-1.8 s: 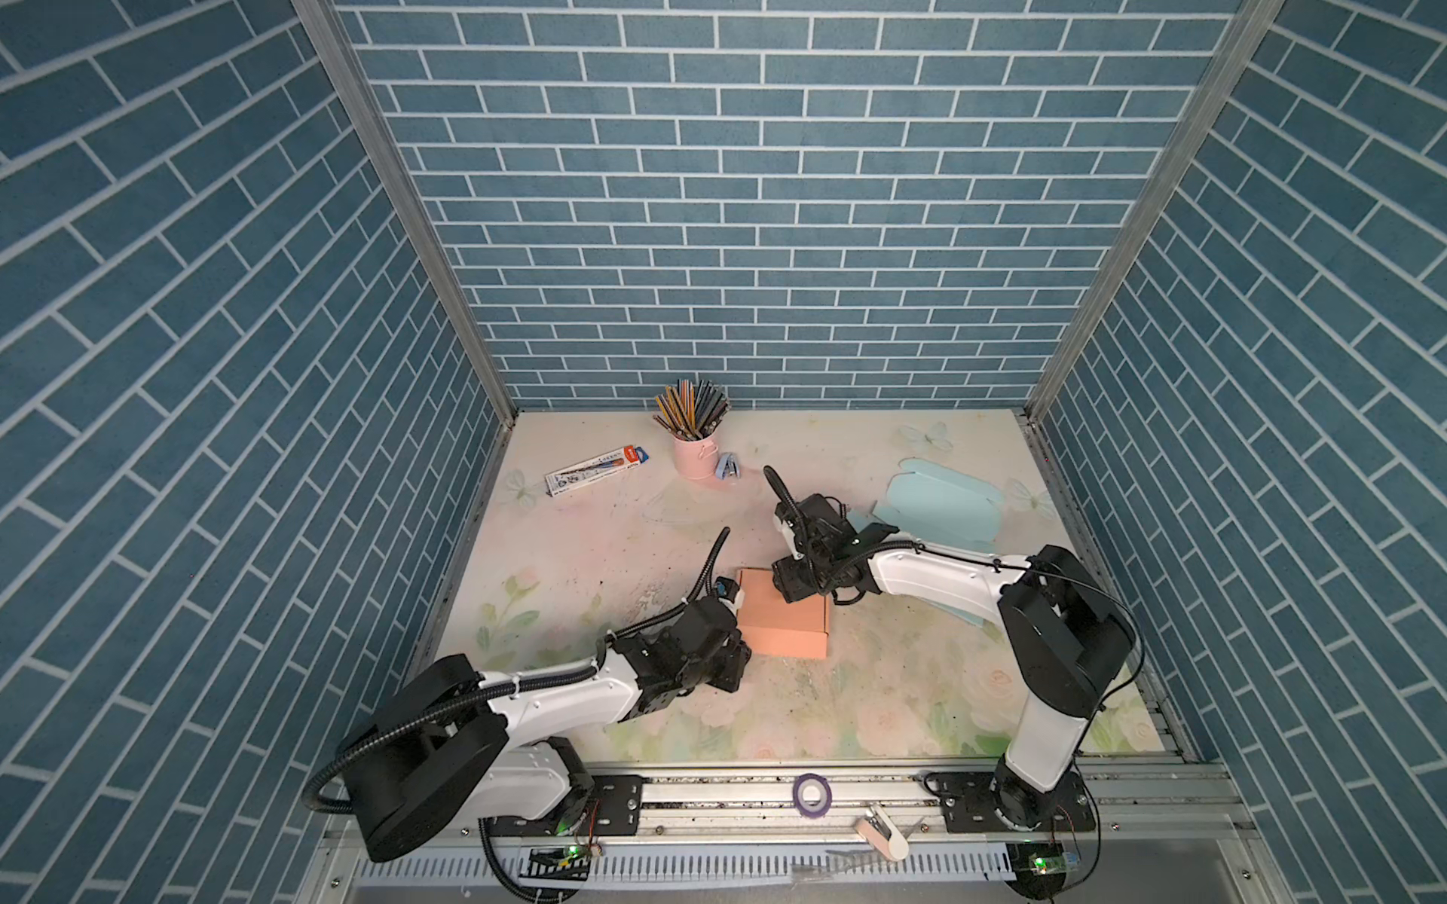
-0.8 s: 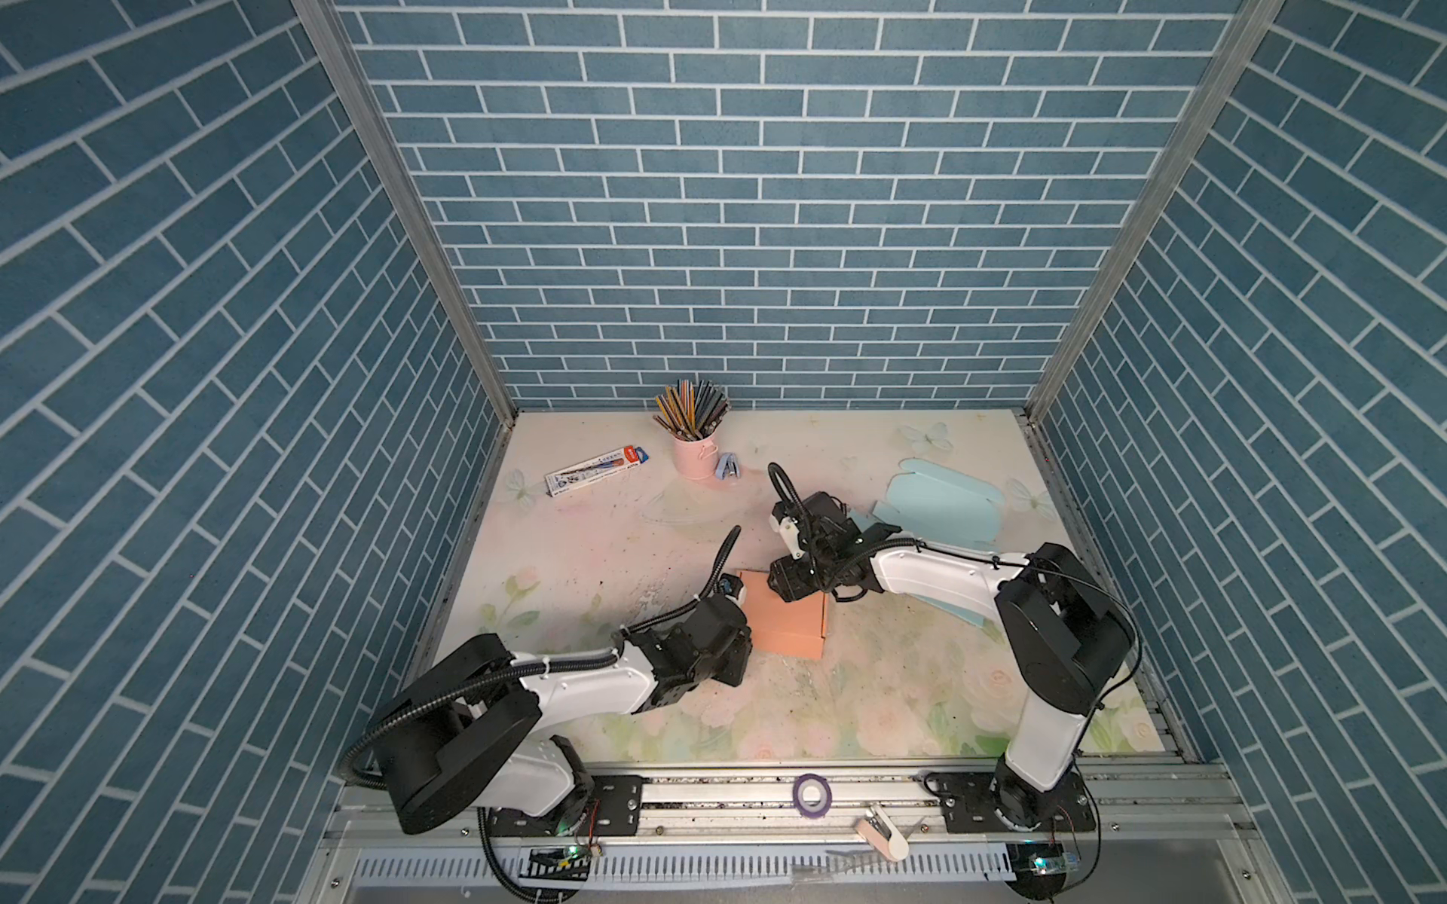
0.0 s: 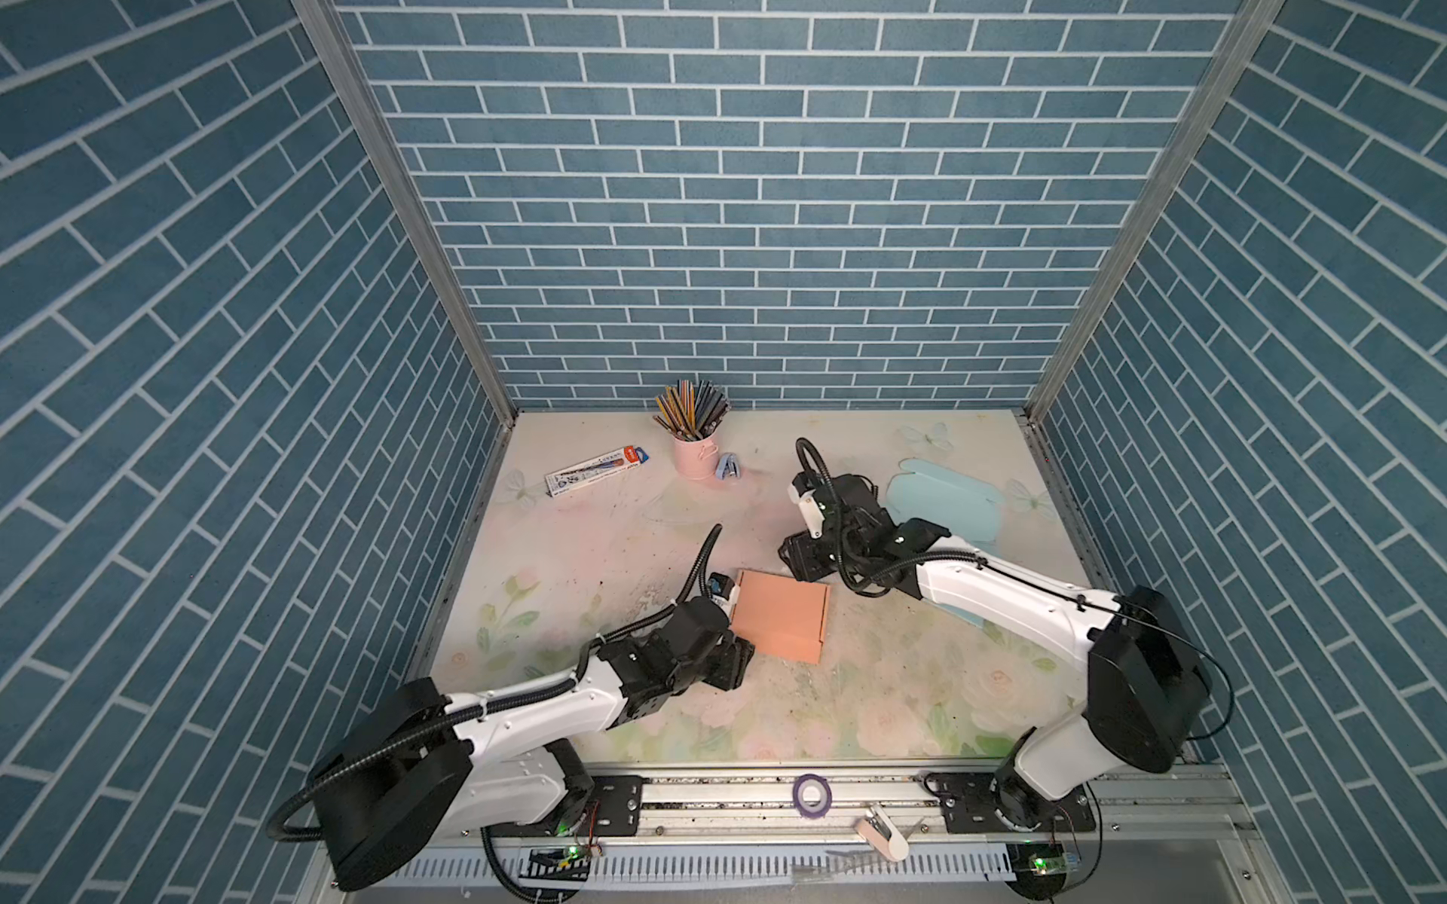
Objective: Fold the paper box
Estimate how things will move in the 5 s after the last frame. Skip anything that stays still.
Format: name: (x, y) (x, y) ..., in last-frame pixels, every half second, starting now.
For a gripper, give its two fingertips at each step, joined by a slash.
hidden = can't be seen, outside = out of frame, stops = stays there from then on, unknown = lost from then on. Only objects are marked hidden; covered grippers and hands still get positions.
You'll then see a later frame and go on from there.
robot's left gripper: (721, 638)/(752, 650) (716, 634)/(750, 649) (721, 604)/(754, 613) (733, 603)/(760, 608) (732, 621)/(760, 628) (720, 624)/(752, 632) (738, 578)/(773, 589) (769, 566)/(801, 578) (777, 582)/(805, 592) (788, 579)/(812, 587) (791, 576)/(815, 582)
robot's right gripper: (780, 553)/(808, 542) (817, 575)/(847, 565) (824, 616)/(858, 612) (809, 618)/(841, 618) (793, 609)/(821, 608) (800, 604)/(835, 601) (818, 656)/(838, 650) (813, 662)/(823, 659) (814, 657)/(823, 655) (807, 645)/(815, 643) (803, 644)/(811, 641)

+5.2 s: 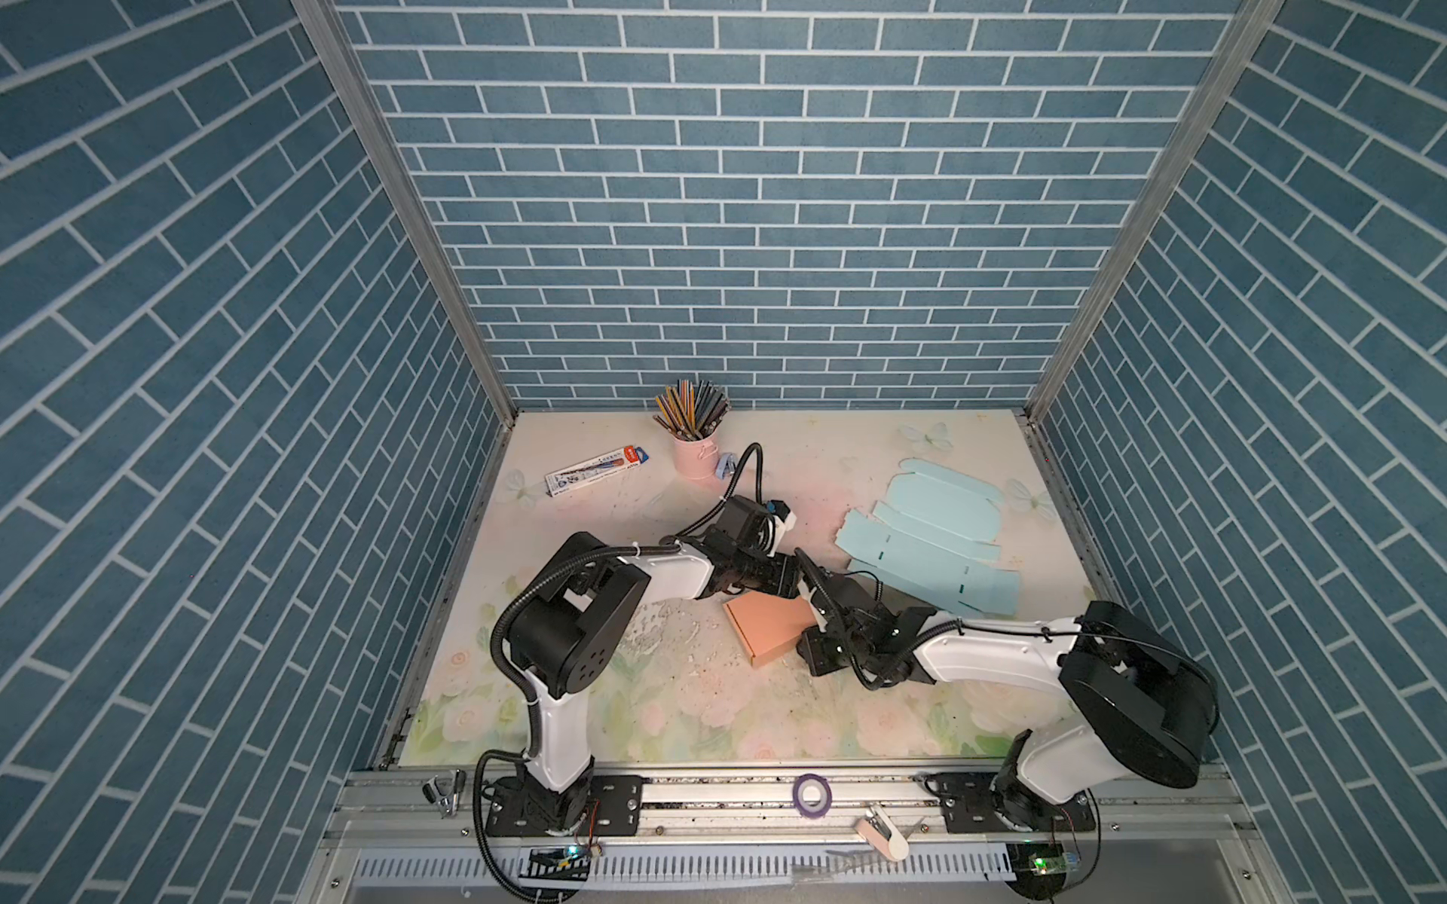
salmon folded paper box: (775, 619) (780, 615) (780, 615) (779, 615) (778, 615) (760, 590) (741, 564) (727, 538) (722, 523) stops
robot's left gripper: (785, 574)/(813, 580) (742, 529)/(779, 537) (714, 608)/(749, 615) (723, 624)/(755, 630) (732, 625)/(761, 629) (719, 618)/(747, 620) (696, 580)/(724, 579) (686, 529)/(711, 525) (683, 514)/(709, 509) (683, 514)/(718, 505) (675, 514)/(720, 504)
robot's right gripper: (797, 650)/(806, 647) (807, 640)/(835, 629) (822, 607)/(855, 600) (808, 607)/(838, 600) (796, 614)/(822, 607) (784, 620)/(810, 611) (754, 588)/(781, 581) (738, 543)/(763, 538) (733, 534)/(759, 530) (725, 531)/(762, 525) (730, 537)/(771, 528)

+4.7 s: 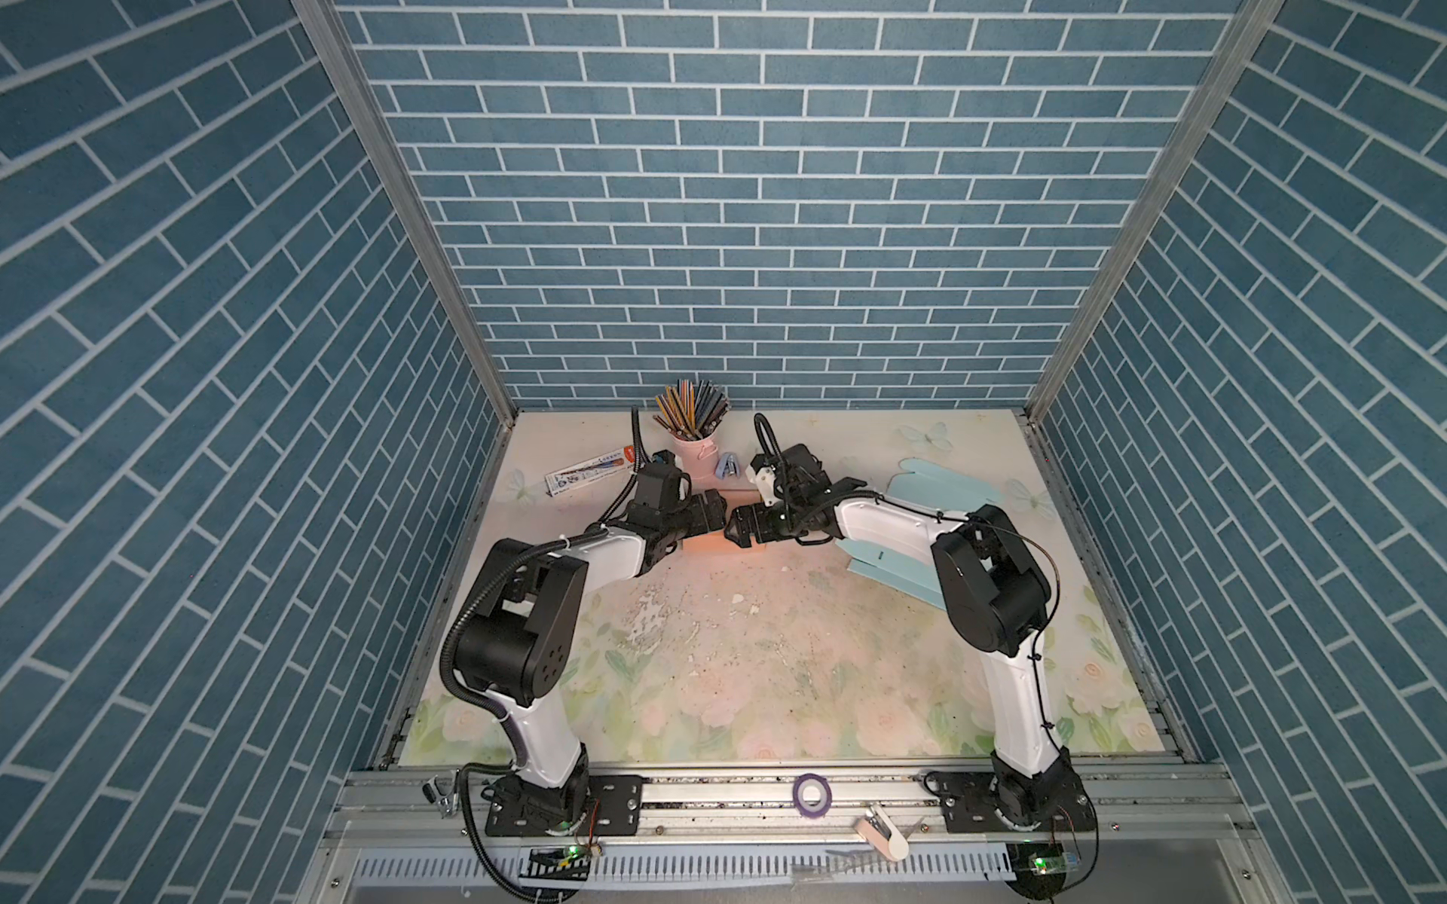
light blue flat box blank: (929, 542) (929, 542) (929, 542) (929, 542) (929, 542) (929, 538) (925, 519) (899, 510) (865, 527) (857, 532) (868, 543)
robot's left gripper: (682, 513)/(724, 502) (665, 527)/(710, 518) (675, 591)/(721, 593) (695, 633)/(740, 647) (689, 644)/(735, 656) (689, 645)/(736, 656) (691, 644)/(737, 653) (689, 645)/(735, 652) (690, 644)/(735, 651) (681, 641)/(726, 647) (676, 641)/(721, 645)
robot's right gripper: (724, 534)/(764, 526) (741, 544)/(782, 533) (792, 577)/(838, 565) (827, 558)/(875, 542) (822, 541)/(862, 525) (835, 543)/(862, 531) (858, 551)/(864, 548) (860, 561)/(861, 561) (837, 594)/(838, 594) (820, 606)/(822, 606) (839, 612)/(841, 612)

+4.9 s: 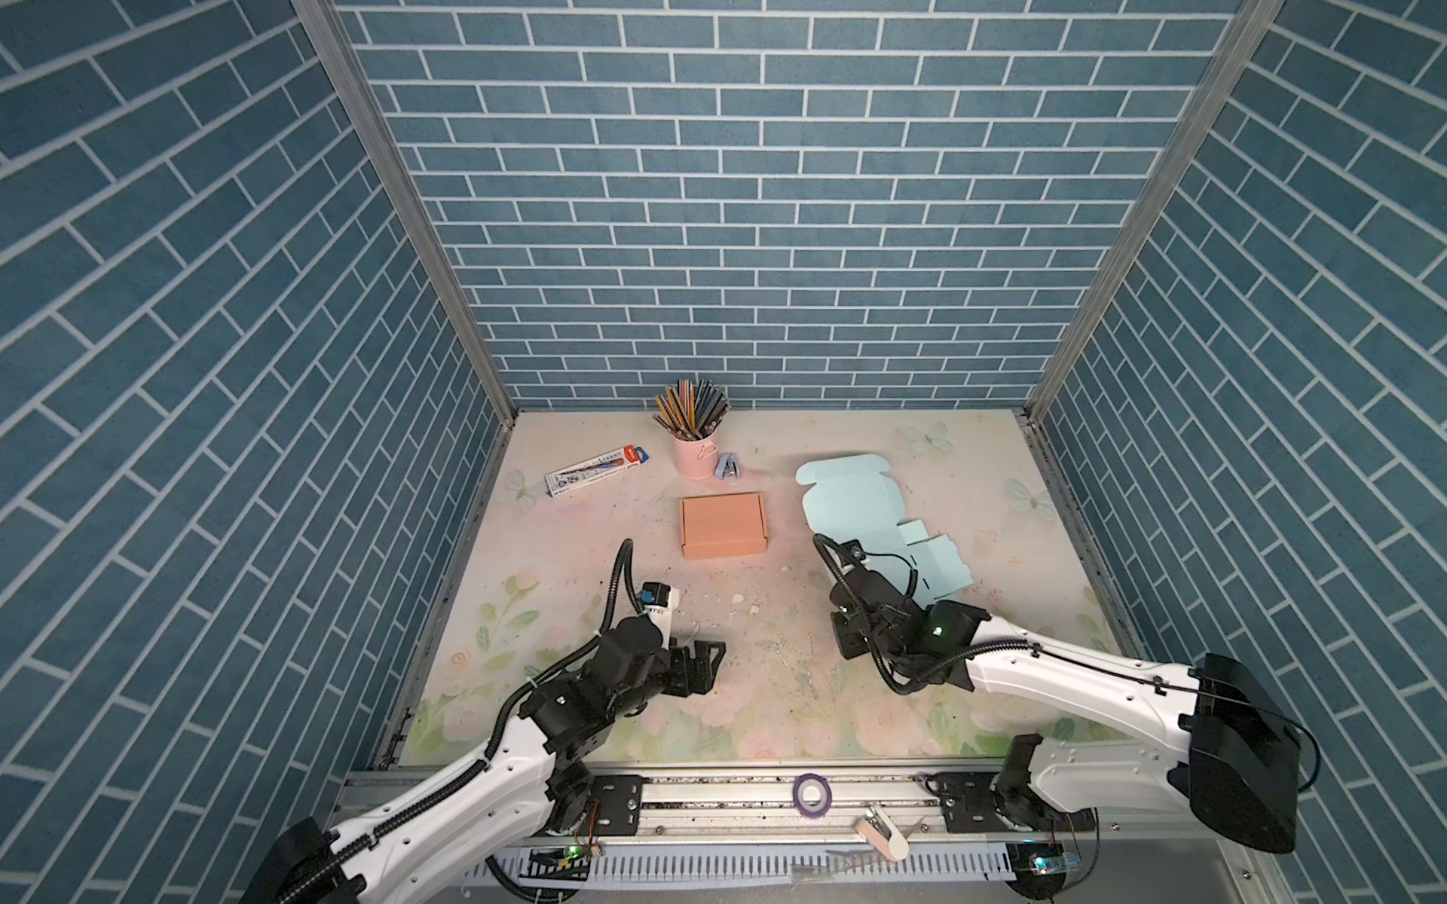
salmon folded paper box: (723, 524) (723, 524) (723, 524) (723, 524) (723, 524) (728, 523) (753, 515) (794, 505) (812, 503) stops
light blue flat box blank: (875, 538) (839, 565) (803, 592) (789, 603) (789, 603) (792, 603) (811, 601) (839, 608) stops
robot's left gripper: (678, 643)/(723, 648) (659, 631)/(697, 626) (620, 592)/(661, 584) (665, 594)/(707, 596) (645, 559)/(664, 554) (655, 533)/(667, 528) (702, 533)/(714, 529) (747, 522)/(759, 518) (769, 501)/(782, 498) (757, 527)/(786, 523) (770, 531)/(787, 530)
robot's right gripper: (845, 610)/(846, 610) (799, 649)/(800, 648) (788, 687)/(792, 679) (815, 651)/(851, 624) (866, 654)/(912, 652) (867, 648)/(911, 654) (883, 620)/(930, 625) (908, 624)/(957, 628) stops

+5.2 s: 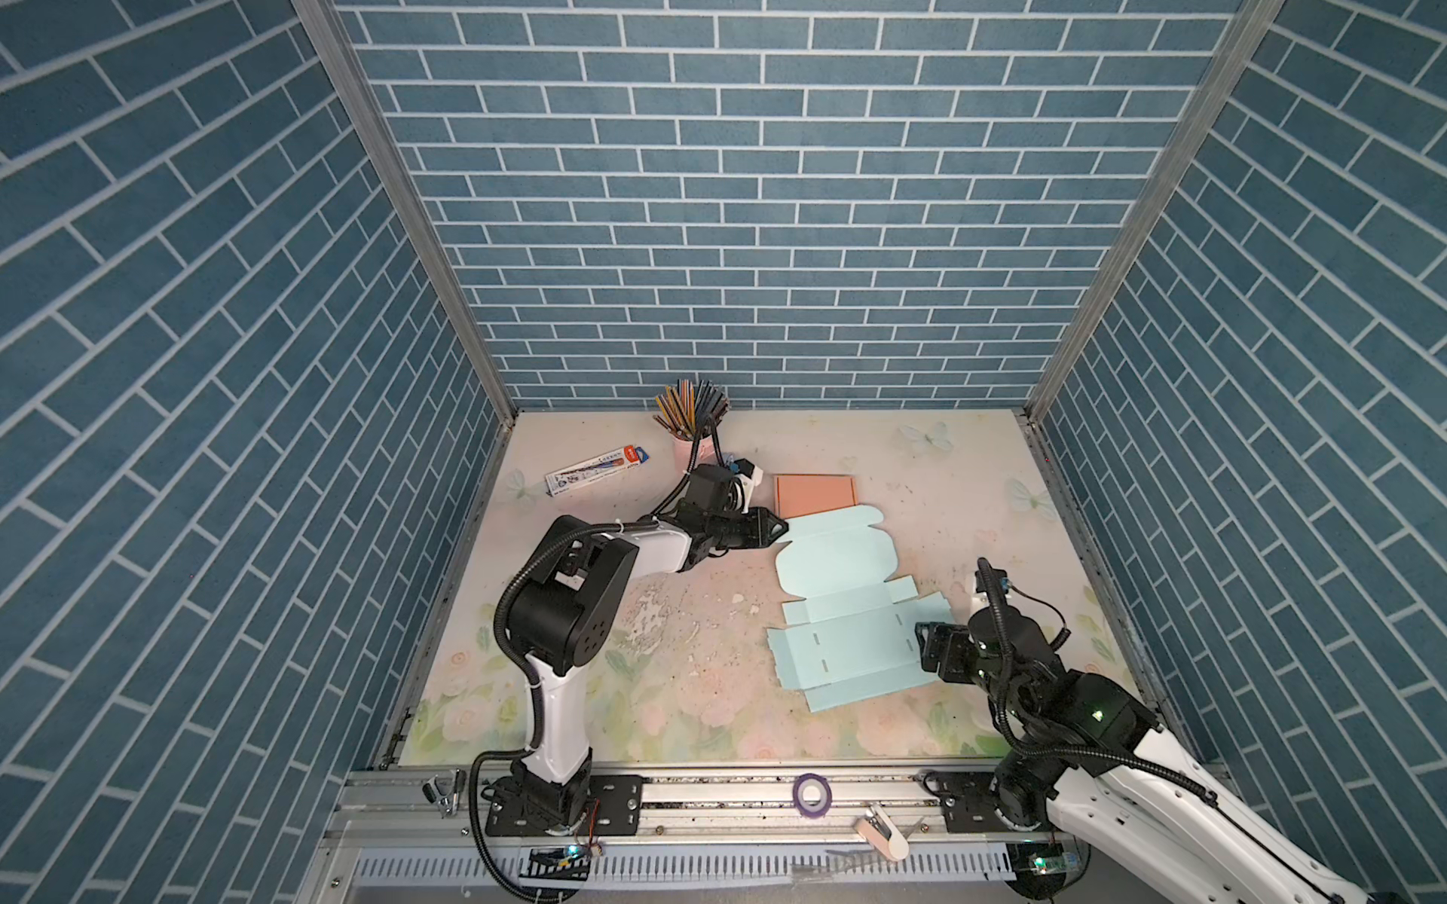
light blue flat box blank: (850, 610) (855, 621) (787, 606) (777, 623) (779, 633) (788, 638) (796, 643) (803, 644) (806, 645) (798, 639) (784, 626)
robot's left gripper: (777, 527)/(786, 526) (775, 540)/(776, 540) (686, 566)/(686, 566) (656, 609)/(659, 607) (674, 642)/(688, 638) (673, 643)/(703, 643) (681, 632)/(713, 636) (713, 633)/(742, 638) (717, 635)/(744, 640) (720, 628)/(743, 632) (737, 578)/(741, 579)
robot's right gripper: (918, 627)/(967, 632) (918, 628)/(967, 632) (900, 625)/(947, 628) (850, 643)/(887, 654) (837, 632)/(870, 644) (854, 632)/(868, 637) (868, 617)/(871, 618) (868, 609)/(877, 607) (872, 619)/(883, 617) (872, 589)/(873, 588) (845, 570)/(846, 570)

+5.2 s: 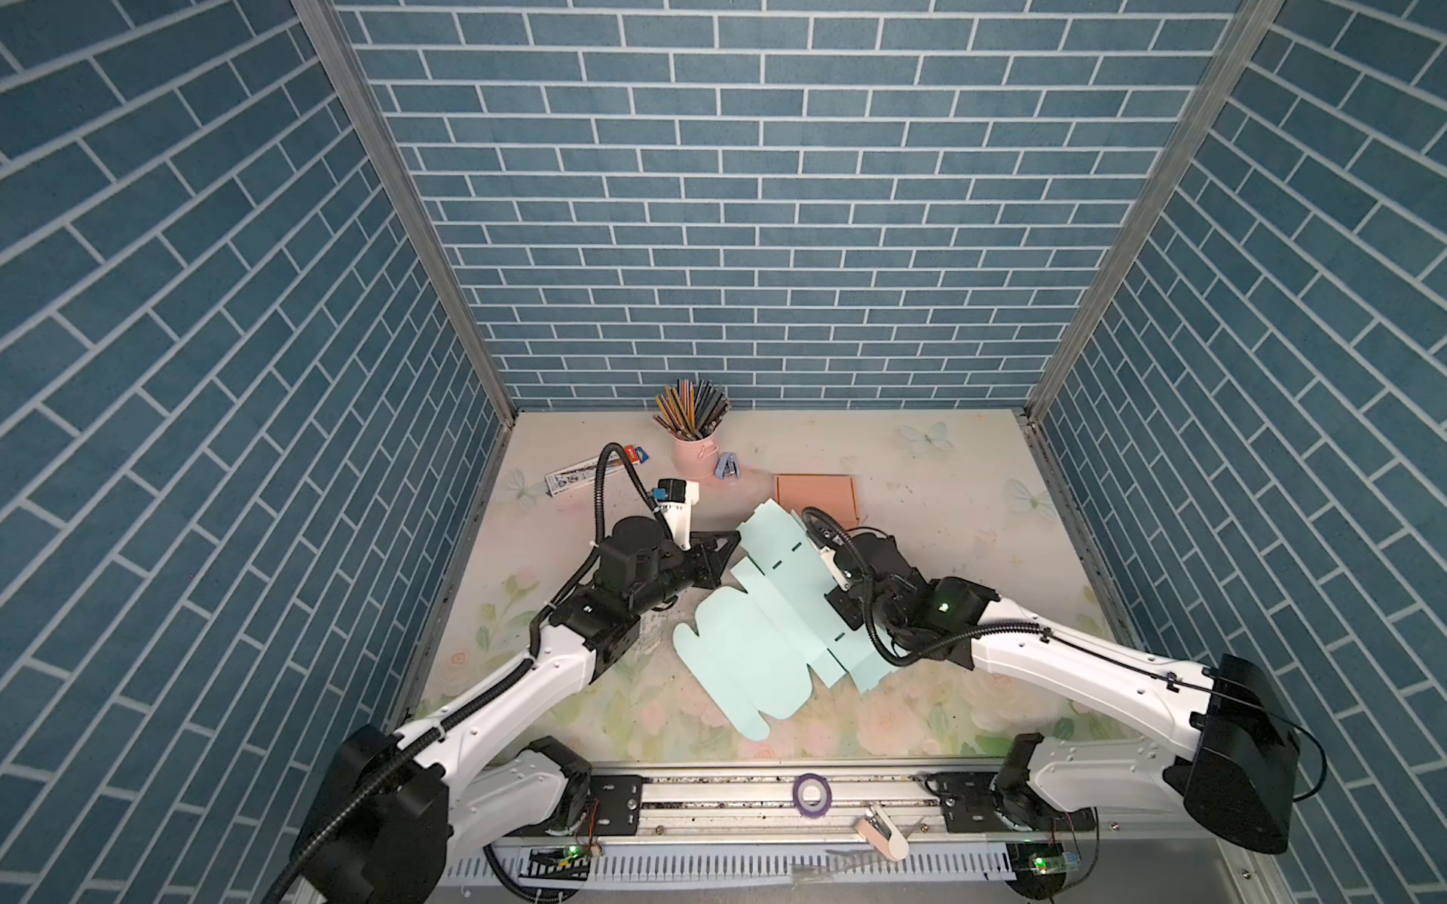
light blue flat box blank: (778, 621) (770, 629) (767, 632) (765, 634) (764, 635) (765, 637) (766, 640) (766, 635) (766, 640) stops
robot's left gripper: (738, 536)/(740, 536) (764, 493)/(765, 494) (770, 511)/(772, 511) (770, 515)/(772, 516) (759, 518)/(763, 519) (768, 510)/(772, 511) (775, 544)/(779, 545) (785, 545)/(788, 546) (750, 558)/(756, 559) (699, 601)/(705, 601) (707, 618)/(712, 618)
robot's right gripper: (838, 568)/(839, 567) (829, 571)/(830, 570) (826, 570)/(826, 570) (823, 572)/(823, 571) (822, 572)/(822, 571) (822, 573)/(822, 572) (823, 573)/(823, 572) (826, 572)/(827, 571) (823, 576)/(824, 575) (812, 585)/(812, 584) (803, 582)/(803, 581)

